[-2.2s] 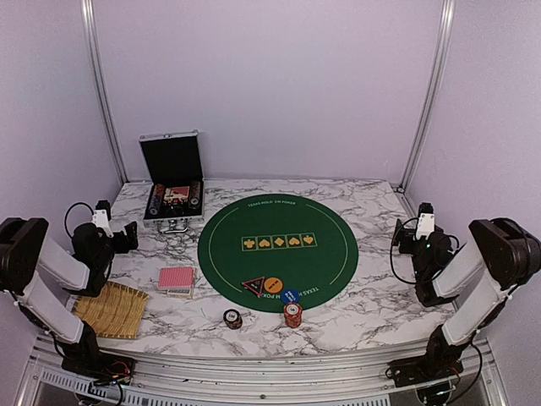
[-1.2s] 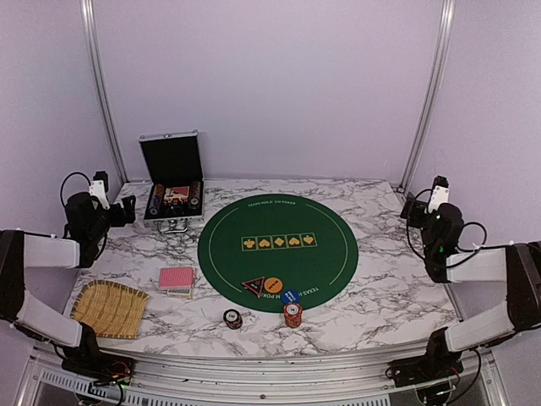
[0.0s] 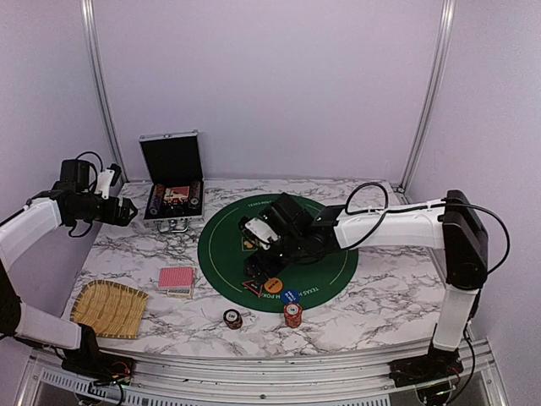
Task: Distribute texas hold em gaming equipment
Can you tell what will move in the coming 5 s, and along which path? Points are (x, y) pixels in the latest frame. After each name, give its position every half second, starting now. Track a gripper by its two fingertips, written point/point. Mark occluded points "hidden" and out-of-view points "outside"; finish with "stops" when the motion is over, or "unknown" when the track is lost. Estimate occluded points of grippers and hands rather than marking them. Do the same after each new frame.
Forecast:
black and red triangular all-in marker: (254, 286) (254, 286) (254, 286) (254, 286) (247, 282) (229, 262) (220, 250) (218, 246) stops
robot's right gripper: (246, 273)/(268, 256) (245, 285)/(259, 273) (251, 290)/(264, 278) (253, 294)/(266, 283) (249, 287)/(258, 280) (232, 267)/(240, 261) (221, 252)/(229, 248) (235, 259)/(256, 246) (259, 286)/(284, 266) (264, 297)/(283, 279) (271, 291)/(286, 277)

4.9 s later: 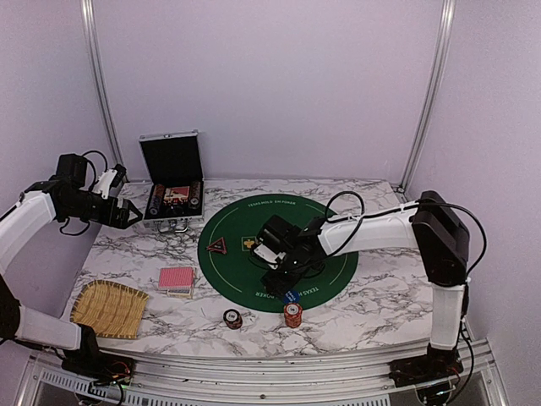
orange big blind button: hidden hidden hidden (289, 261) (289, 261) hidden hidden hidden hidden (282, 213) hidden
robot's right gripper: (270, 292)/(285, 278) (269, 290)/(286, 275) (276, 278)/(287, 269) (279, 253)/(289, 246) (276, 259)/(299, 247) (283, 272)/(296, 266) (286, 256)/(295, 253) (281, 232)/(290, 231) (282, 218)/(292, 217) (280, 226)/(300, 222) (275, 274)/(291, 262)

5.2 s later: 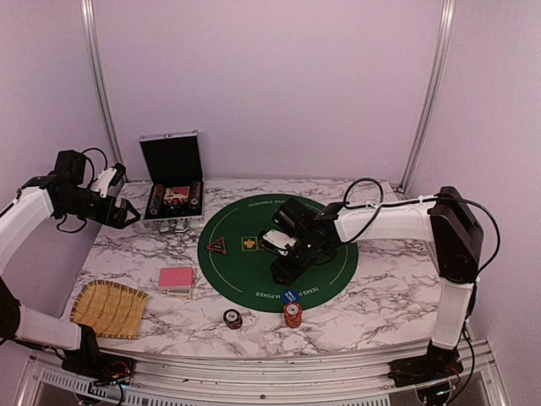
blue small blind button: (289, 297) (289, 297) (289, 297) hidden hidden hidden (312, 285) hidden hidden hidden hidden
robot's left gripper: (117, 211)/(139, 217) (116, 210)/(139, 216) (116, 207)/(139, 214) (116, 203)/(138, 210) (116, 203)/(138, 210) (116, 203)/(138, 210) (115, 199)/(138, 206) stops
robot's right gripper: (276, 281)/(290, 268) (279, 291)/(292, 275) (280, 300)/(292, 283) (286, 297)/(297, 284) (299, 289)/(311, 278) (306, 289)/(325, 273) (288, 287)/(311, 263) (284, 323)/(302, 293) (285, 328)/(300, 301) (286, 324)/(297, 305) (288, 321)/(296, 308)

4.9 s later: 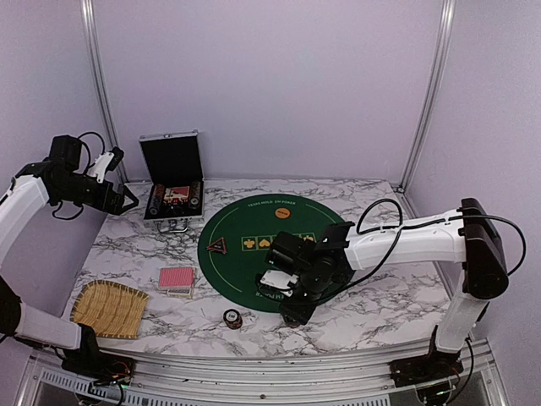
robot's right gripper: (287, 322)/(296, 307) (288, 320)/(296, 308) (288, 310)/(295, 298) (288, 250)/(299, 242) (300, 218)/(311, 214) (298, 222)/(308, 219) (295, 218)/(309, 214) (296, 209)/(312, 202) (279, 292)/(301, 268) (281, 317)/(299, 292) (286, 324)/(300, 302)

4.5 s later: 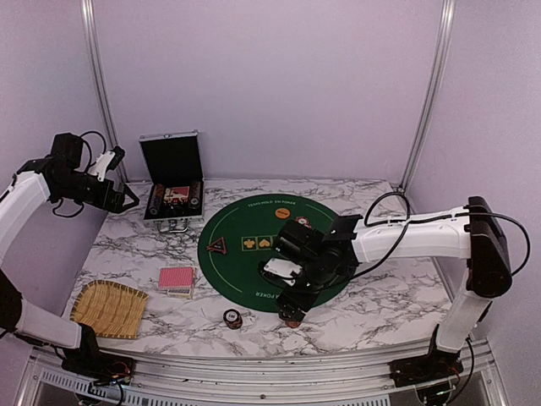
robot's right gripper: (282, 318)/(299, 293) (286, 323)/(300, 302) (291, 321)/(298, 309) (290, 323)/(300, 307) (289, 320)/(297, 306) (289, 320)/(297, 307) (289, 319)/(296, 308) (276, 300)/(284, 289) (220, 269)/(229, 259) (216, 277)/(224, 268) (217, 276)/(226, 268)

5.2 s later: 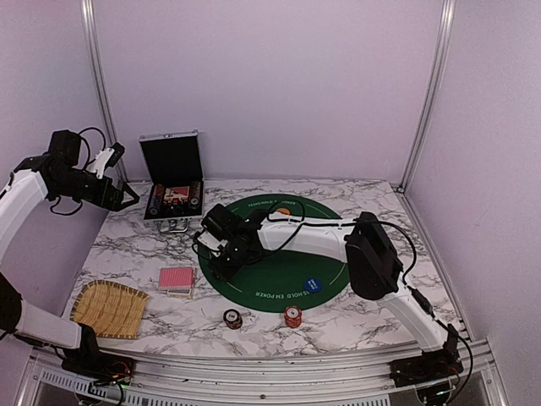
robot's left gripper: (117, 192)/(138, 199) (117, 192)/(138, 199) (117, 193)/(138, 200) (117, 193)/(138, 200) (117, 193)/(138, 200) (117, 193)/(138, 200) (117, 193)/(138, 200) (117, 194)/(138, 201) (116, 196)/(137, 205) (120, 199)/(139, 210) (127, 209)/(144, 223)
robot's right gripper: (217, 276)/(227, 266) (214, 262)/(229, 248) (271, 296)/(291, 272) (281, 321)/(299, 296) (284, 322)/(296, 304) (288, 322)/(297, 308) (289, 321)/(296, 309) (293, 294)/(303, 285) (324, 257)/(335, 252) (329, 272)/(340, 267) (326, 273)/(344, 265)

